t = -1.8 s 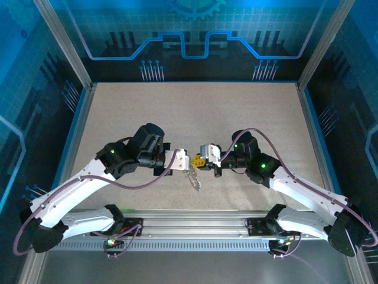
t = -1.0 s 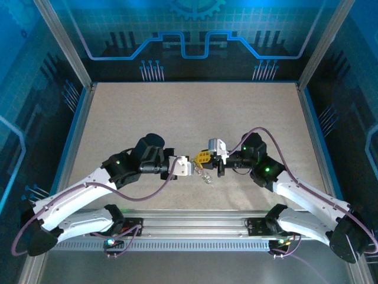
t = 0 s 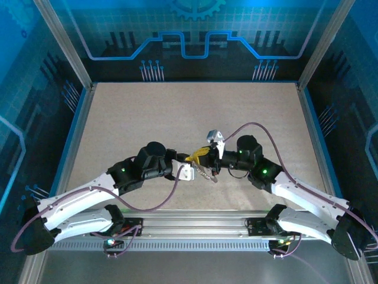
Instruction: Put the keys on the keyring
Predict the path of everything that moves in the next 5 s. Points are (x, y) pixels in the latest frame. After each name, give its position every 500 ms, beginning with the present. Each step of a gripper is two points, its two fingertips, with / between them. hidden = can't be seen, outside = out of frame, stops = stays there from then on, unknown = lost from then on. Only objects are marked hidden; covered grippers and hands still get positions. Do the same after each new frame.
large metal keyring plate: (203, 172) (199, 172) (196, 171) (195, 175) (194, 181) (192, 184) (190, 184) (191, 184) (190, 182) (193, 183) (192, 184)
robot's left gripper: (193, 161)/(193, 162) (194, 161)/(194, 162) (185, 158)/(185, 159) (184, 162)/(183, 164) (186, 167)/(186, 168) (188, 169)/(187, 170) (188, 169)/(188, 170) (188, 170)/(187, 171) (186, 166)/(186, 168) (187, 168)/(187, 169) (188, 169)/(188, 170)
robot's right gripper: (194, 154)/(195, 154) (198, 155)/(198, 155) (198, 159)/(199, 159) (199, 168)/(200, 163) (197, 172)/(196, 164) (194, 176)/(192, 168) (193, 174)/(191, 168) (191, 171)/(191, 171) (196, 166)/(196, 166) (199, 160)/(199, 159) (194, 174)/(192, 166)

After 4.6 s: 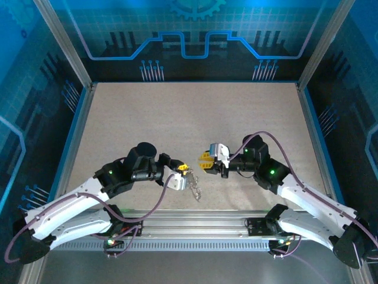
robot's right gripper: (199, 164)/(200, 159) (193, 176)/(191, 169) (192, 174)/(192, 172) (195, 177)/(193, 171) (194, 178)/(193, 173) (192, 177)/(191, 173) (191, 173)/(191, 172) (193, 175)/(192, 173) (191, 177)/(191, 174) (190, 177)/(190, 176) (192, 174)/(192, 173)

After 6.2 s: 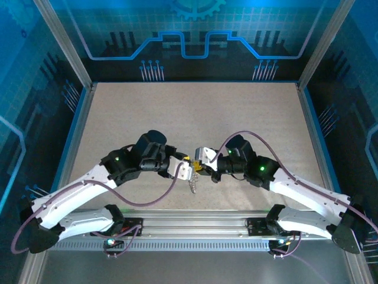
large metal keyring plate: (192, 177) (193, 175) (191, 174) (189, 173) (191, 172) (192, 166) (192, 153) (193, 147) (197, 151) (201, 155) (200, 164)
robot's left gripper: (189, 161)/(189, 163) (190, 159)/(190, 160) (190, 158)/(190, 159) (190, 157)/(190, 158) (189, 156)/(189, 158) (187, 152)/(187, 153) (184, 143)/(183, 144) (179, 126)/(178, 126) (186, 119)/(185, 120) (198, 140)/(198, 141) (200, 153)/(199, 154)
robot's right gripper: (193, 167)/(193, 167) (195, 164)/(195, 164) (196, 163)/(196, 163) (195, 163)/(195, 162) (193, 162)/(194, 161) (201, 164)/(202, 156) (207, 156)/(210, 147) (214, 152)/(221, 141) (215, 152)/(228, 134) (227, 146)/(246, 131) (232, 145)/(253, 132)

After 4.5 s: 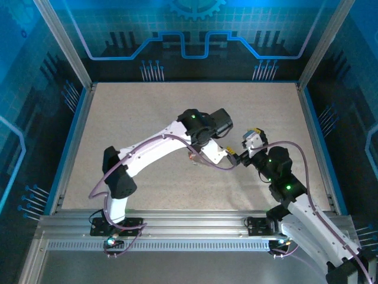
large metal keyring plate: (201, 155) (199, 164) (192, 163) (198, 159) (206, 155) (214, 151) stops
key with red tag: (192, 156) (191, 157) hidden hidden hidden hidden hidden (207, 144) stops
robot's left gripper: (199, 142)/(199, 143) (200, 153)/(199, 154) (200, 150)/(199, 151) (208, 148)/(208, 148) (225, 143)/(221, 146) (239, 129)/(231, 139) (229, 109)/(223, 129) (162, 122)/(177, 139) (133, 144)/(152, 150) (128, 134)/(147, 137) (126, 131)/(146, 132)
robot's right gripper: (228, 146)/(248, 131) (232, 145)/(252, 133) (232, 148)/(252, 136) (237, 155)/(257, 146) (237, 152)/(258, 145) (237, 150)/(258, 142) (238, 146)/(259, 138) (241, 143)/(264, 135) (246, 147)/(267, 141) (241, 142)/(260, 136) (243, 131)/(263, 127)

